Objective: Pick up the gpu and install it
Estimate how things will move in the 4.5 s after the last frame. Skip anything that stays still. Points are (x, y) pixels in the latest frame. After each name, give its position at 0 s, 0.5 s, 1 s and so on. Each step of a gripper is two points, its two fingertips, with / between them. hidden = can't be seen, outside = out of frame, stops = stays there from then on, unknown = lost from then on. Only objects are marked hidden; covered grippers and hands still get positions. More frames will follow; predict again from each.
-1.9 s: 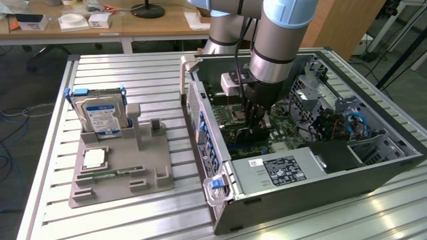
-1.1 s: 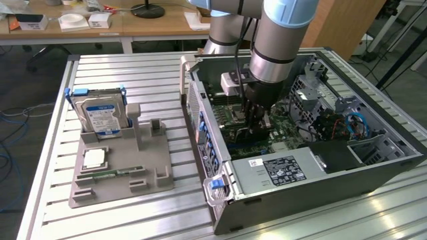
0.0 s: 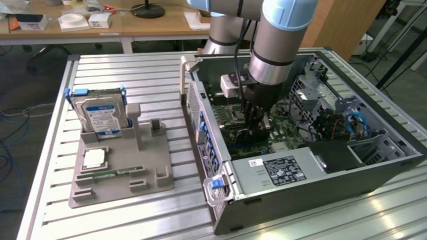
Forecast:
gripper: (245, 131)/(247, 136) (245, 131)/(247, 135) (242, 118)/(253, 143) (242, 118)/(253, 143) (242, 118)/(253, 143) (242, 118)/(253, 143) (242, 117)/(254, 143) (244, 111)/(256, 137) stops

